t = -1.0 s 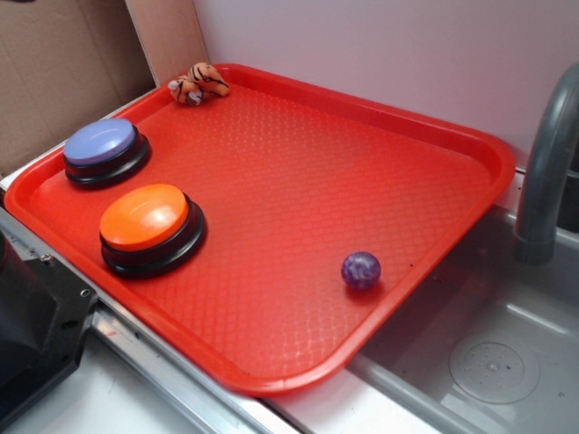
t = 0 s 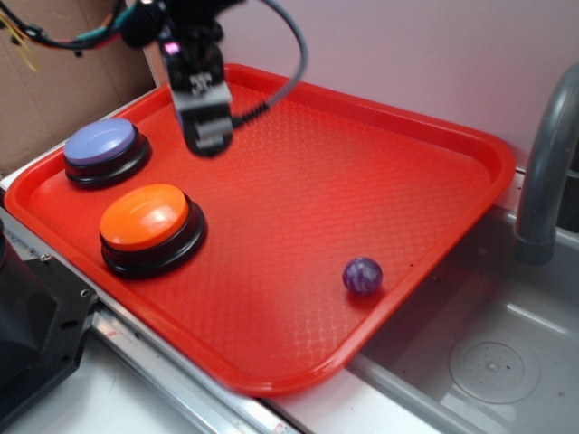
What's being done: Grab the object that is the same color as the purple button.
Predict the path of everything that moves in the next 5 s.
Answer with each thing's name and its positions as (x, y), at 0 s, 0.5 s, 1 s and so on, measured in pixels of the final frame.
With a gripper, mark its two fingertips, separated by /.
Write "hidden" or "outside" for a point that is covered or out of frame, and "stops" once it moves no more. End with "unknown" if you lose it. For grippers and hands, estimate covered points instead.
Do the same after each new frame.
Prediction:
purple marbled ball: (363, 276) (363, 276) (363, 276) (363, 276) (363, 276) hidden hidden hidden hidden hidden (127, 54)
robot's right gripper: (198, 97)/(215, 153) (288, 188)/(275, 257) (342, 216)/(323, 283) (344, 217)/(324, 284) (368, 266)/(335, 334) (395, 276)/(359, 343) (408, 283)/(379, 334) (314, 219)/(303, 262) (194, 131)/(209, 158) (147, 99)/(181, 110) (131, 52)/(166, 58)

